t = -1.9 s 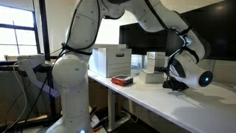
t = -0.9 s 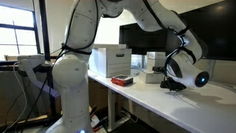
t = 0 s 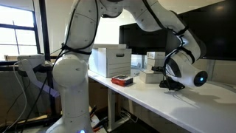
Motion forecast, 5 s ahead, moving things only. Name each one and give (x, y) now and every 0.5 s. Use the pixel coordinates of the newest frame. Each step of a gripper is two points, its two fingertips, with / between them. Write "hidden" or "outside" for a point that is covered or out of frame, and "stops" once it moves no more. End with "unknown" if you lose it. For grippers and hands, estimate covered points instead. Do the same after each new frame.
gripper: (163, 69)/(152, 68) (163, 69)/(152, 68) (162, 69)/(151, 68) (161, 70)/(150, 69) (167, 74)/(155, 72) (168, 76)/(156, 74) (167, 77)/(155, 74) (165, 76)/(152, 73) (163, 73)/(150, 71) (160, 71)/(148, 69) (159, 70)/(148, 68)

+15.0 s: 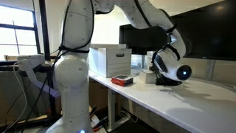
stack of three white boxes: (156, 62) (156, 62) (157, 61) (157, 59) (158, 58) (158, 57) (158, 58) (160, 60) (163, 60) (165, 60) (167, 60)
gripper: (161, 68)/(151, 68) (162, 68)/(152, 68) (162, 67)/(152, 67) (162, 65)/(153, 65) (162, 64)/(153, 64) (162, 63)/(153, 63) (162, 65)/(153, 65) (164, 67)/(155, 66) (168, 67)/(157, 67) (173, 66)/(162, 65) (177, 67)/(166, 67)

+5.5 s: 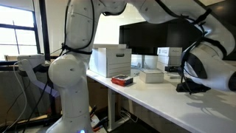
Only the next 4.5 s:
stack of three white boxes: (169, 60) (172, 61) (174, 61) (177, 63) (181, 66) (187, 68) (186, 69) (190, 71) (197, 73) (202, 74)
gripper: (177, 68)/(166, 68) (182, 69)/(171, 69) (185, 71)/(173, 70) (186, 72)/(174, 71) (192, 76)/(180, 75) (198, 78)/(185, 78) (196, 79)/(185, 79) (201, 81)/(189, 81) (211, 84)/(198, 84) (217, 87)/(202, 87)

